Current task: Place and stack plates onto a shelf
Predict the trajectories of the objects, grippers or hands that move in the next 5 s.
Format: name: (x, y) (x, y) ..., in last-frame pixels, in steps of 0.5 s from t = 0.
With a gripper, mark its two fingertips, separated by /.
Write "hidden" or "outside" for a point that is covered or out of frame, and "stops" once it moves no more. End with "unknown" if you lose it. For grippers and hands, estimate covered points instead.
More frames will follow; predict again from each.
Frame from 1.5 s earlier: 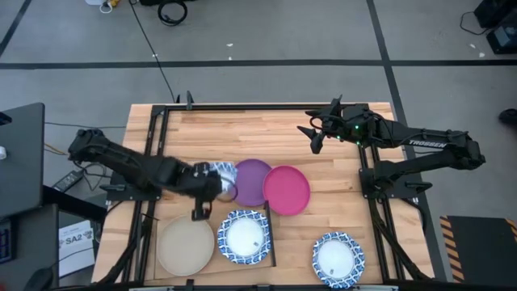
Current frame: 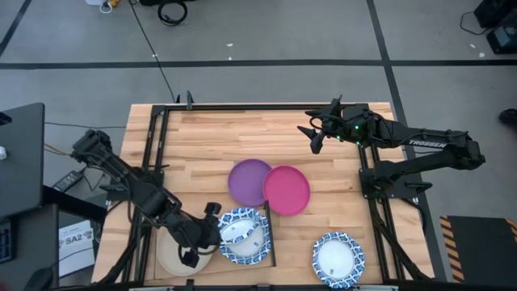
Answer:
blue patterned paper plate: (238, 227) (238, 228) (238, 229) (237, 234) (238, 237) (238, 242) (237, 242) (237, 241) (239, 239) (241, 236) (242, 232)
robot's left gripper: (223, 244)/(223, 244) (224, 244)/(223, 244) (224, 244)/(223, 245) (227, 239)/(223, 248) (233, 244)/(229, 254) (239, 243)/(235, 253) (216, 257)/(211, 265) (219, 249)/(213, 257) (219, 250)/(213, 257) (221, 248)/(219, 249) (223, 247)/(221, 250)

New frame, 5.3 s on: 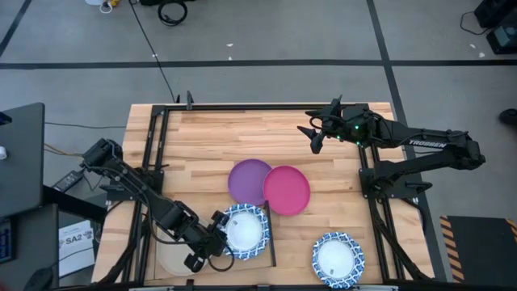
pink plate: (287, 190) (287, 190) (287, 190) (287, 190) (287, 190) (287, 190) (287, 190) (288, 190) (296, 186) (303, 184) (306, 184)
robot's left gripper: (224, 245)/(220, 251) (223, 243)/(219, 250) (218, 219)/(215, 226) (214, 170)/(213, 177) (212, 143)/(212, 150) stops
robot's right gripper: (297, 127)/(305, 113) (296, 130)/(303, 116) (295, 138)/(299, 124) (295, 152)/(296, 137) (283, 158)/(285, 143) (279, 162)/(282, 149) (279, 165)/(281, 153) (280, 165)/(282, 153) (280, 167)/(282, 158) (282, 166)/(283, 157) (288, 168)/(289, 159)

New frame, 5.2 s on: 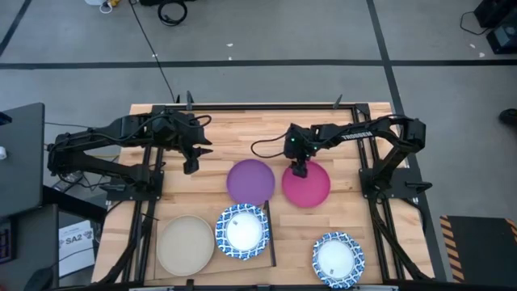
pink plate: (306, 184) (306, 184) (299, 187) (294, 175) (289, 159) (263, 133) (248, 120) (245, 119) stops
robot's left gripper: (212, 144)/(212, 151) (212, 144)/(212, 151) (212, 144)/(212, 151) (212, 144)/(212, 151) (212, 143)/(213, 149) (216, 122)/(219, 128) (211, 113)/(215, 118) (216, 114)/(221, 119) stops
robot's right gripper: (290, 169)/(291, 160) (296, 168)/(297, 161) (300, 166)/(300, 166) (301, 165)/(301, 165) (294, 138)/(294, 138) (276, 113)/(277, 113) (267, 104)/(268, 104) (260, 101)/(260, 101) stops

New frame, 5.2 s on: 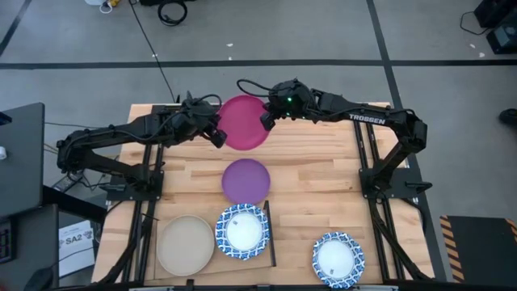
pink plate: (243, 122) (246, 125) (243, 126) (240, 126) (238, 127) (237, 131) (222, 142) (195, 179) (178, 217) (174, 235) (177, 240)
robot's left gripper: (219, 115)/(221, 116) (217, 114)/(223, 118) (217, 113)/(223, 118) (218, 114)/(222, 118) (219, 115)/(220, 116) (220, 117)/(220, 118) (210, 122)/(211, 123) (186, 157)/(186, 158) (180, 190)/(180, 191) (183, 214)/(182, 215) (191, 221)/(191, 222)
robot's right gripper: (263, 107)/(264, 107) (265, 109)/(265, 109) (261, 110)/(261, 110) (259, 109)/(259, 109) (258, 111)/(259, 109) (258, 114)/(263, 108) (258, 124)/(262, 116) (257, 129)/(260, 121) (259, 131)/(262, 123) (258, 138)/(260, 130) (256, 144)/(258, 135)

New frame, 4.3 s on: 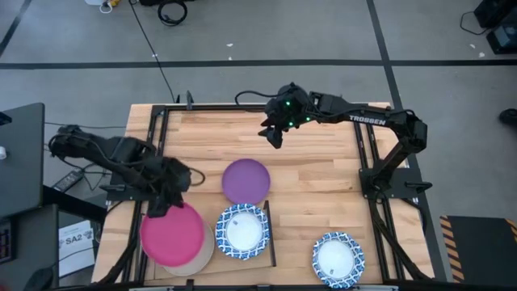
pink plate: (172, 234) (176, 238) (180, 242) (183, 245) (184, 244) stops
robot's left gripper: (183, 205)/(182, 206) (188, 219)/(187, 220) (193, 222)/(192, 223) (194, 219)/(193, 221) (198, 212)/(196, 217) (202, 204)/(201, 211) (197, 213)/(195, 220) (200, 214)/(198, 221) (209, 213)/(207, 220) (217, 208)/(216, 214) (217, 207)/(216, 214)
robot's right gripper: (258, 135)/(261, 127) (256, 142)/(258, 134) (256, 143)/(258, 135) (256, 143)/(258, 135) (256, 143)/(258, 135) (256, 143)/(258, 135) (257, 144)/(259, 136) (278, 156)/(279, 147) (300, 186)/(299, 175) (321, 219)/(319, 208) (327, 232)/(326, 221)

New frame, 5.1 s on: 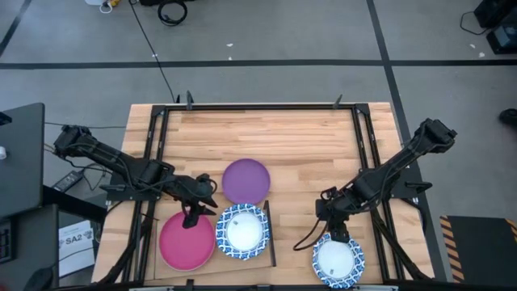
blue patterned paper plate: (338, 259) (338, 259) (338, 259) (338, 259) (334, 260) (329, 261) (321, 261) (314, 249) (287, 229) (255, 222) (238, 229)
robot's left gripper: (218, 207)/(216, 214) (218, 207)/(216, 214) (218, 207)/(216, 214) (217, 207)/(216, 214) (217, 207)/(216, 214) (217, 207)/(216, 214) (217, 207)/(216, 214) (217, 207)/(216, 214) (217, 207)/(216, 214) (212, 199)/(211, 205) (208, 189)/(208, 195)
robot's right gripper: (328, 232)/(328, 222) (333, 237)/(332, 227) (337, 239)/(335, 231) (336, 237)/(335, 233) (336, 236)/(336, 235) (333, 237)/(333, 237) (325, 239)/(325, 239) (321, 227)/(321, 227) (300, 199)/(300, 199) (267, 190)/(267, 190) (246, 202)/(246, 202)

